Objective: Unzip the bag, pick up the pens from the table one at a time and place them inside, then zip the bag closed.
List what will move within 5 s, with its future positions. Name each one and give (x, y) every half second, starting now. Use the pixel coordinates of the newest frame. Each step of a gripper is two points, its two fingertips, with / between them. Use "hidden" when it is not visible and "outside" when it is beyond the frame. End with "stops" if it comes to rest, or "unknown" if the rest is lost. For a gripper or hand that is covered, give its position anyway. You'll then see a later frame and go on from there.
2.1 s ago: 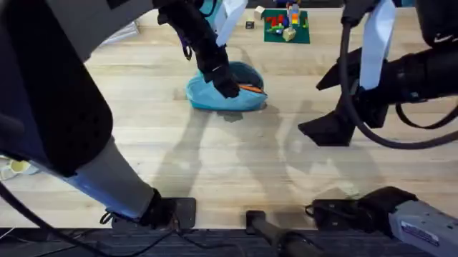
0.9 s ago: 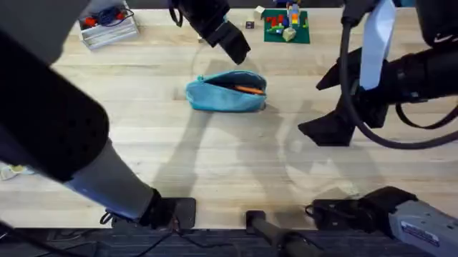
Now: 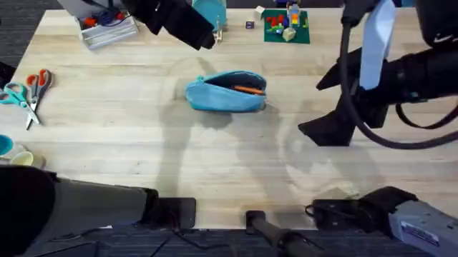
robot's left gripper: (187, 15)/(212, 40) (181, 14)/(204, 37) (165, 6)/(185, 43) (159, 22)/(174, 67) (160, 46)/(177, 89) (158, 50)/(176, 89) (154, 56)/(174, 88) (161, 63)/(177, 90) (167, 70)/(181, 95) (170, 78)/(182, 103) (170, 79)/(182, 104)

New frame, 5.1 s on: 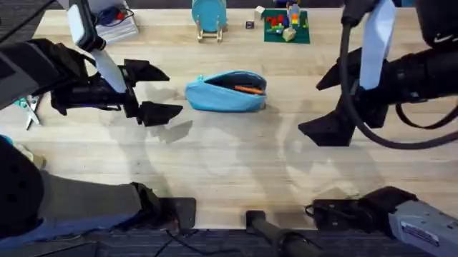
robot's right gripper: (300, 123)/(317, 88) (297, 117)/(315, 81) (292, 103)/(315, 71) (284, 78)/(314, 59) (249, 60)/(279, 43) (220, 55)/(250, 36) (208, 62)/(236, 41) (197, 58)/(226, 36) (179, 52)/(214, 30) (174, 47)/(211, 31) (173, 58)/(210, 40)

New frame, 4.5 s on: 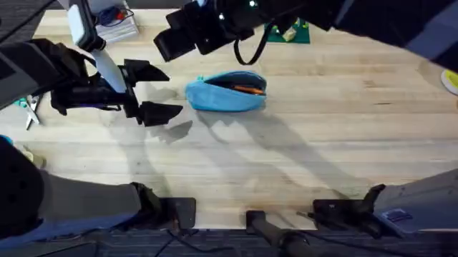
robot's right gripper: (174, 47)/(211, 31) (173, 58)/(210, 40) (176, 71)/(210, 53) (180, 73)/(213, 57) (180, 65)/(214, 52) (184, 75)/(216, 60) (185, 79)/(217, 66) (186, 78)/(216, 67) (190, 78)/(213, 69) (199, 76)/(205, 74) (202, 75)/(202, 75)

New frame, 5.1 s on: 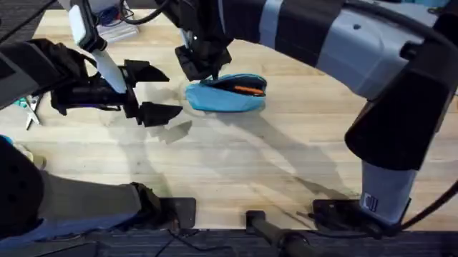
robot's right gripper: (202, 75)/(202, 75) (200, 58)/(200, 58) (203, 56)/(203, 56) (202, 56)/(203, 55) (212, 64)/(212, 64) (202, 75)/(229, 60) (189, 79)/(223, 62) (182, 74)/(216, 58) (182, 77)/(215, 62) (185, 83)/(217, 71) (190, 82)/(210, 75)

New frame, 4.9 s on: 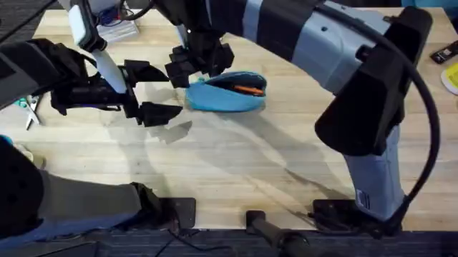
robot's left gripper: (169, 80)/(181, 105) (169, 80)/(181, 105) (169, 80)/(181, 105) (169, 80)/(181, 105) (169, 80)/(181, 105) (168, 69)/(181, 96) (190, 64)/(199, 93) (196, 69)/(203, 96) (200, 66)/(206, 92) (201, 70)/(206, 90) (197, 71)/(202, 89)
robot's right gripper: (189, 83)/(214, 74) (198, 79)/(199, 78) (197, 74)/(197, 74) (199, 72)/(199, 72) stops

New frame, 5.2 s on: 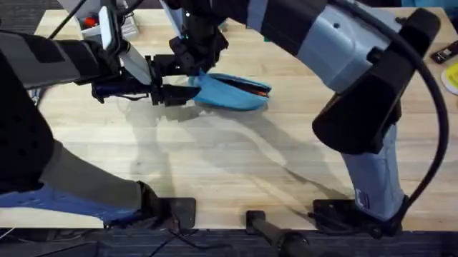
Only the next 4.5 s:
robot's left gripper: (196, 73)/(200, 87) (198, 81)/(198, 81) (199, 82)/(199, 82) (200, 81)/(200, 81) (201, 79)/(201, 79) (201, 80)/(201, 80) (200, 84)/(200, 84) (200, 84)/(200, 84) (199, 85)/(199, 85) (194, 87)/(194, 87)
robot's right gripper: (199, 70)/(200, 70) (200, 72)/(200, 72) (202, 74)/(202, 74) (205, 72)/(205, 72) (210, 66)/(210, 66) (218, 66)/(218, 66) (224, 72)/(225, 72) (233, 70)/(233, 70) (240, 69)/(240, 69) (261, 57)/(261, 57)

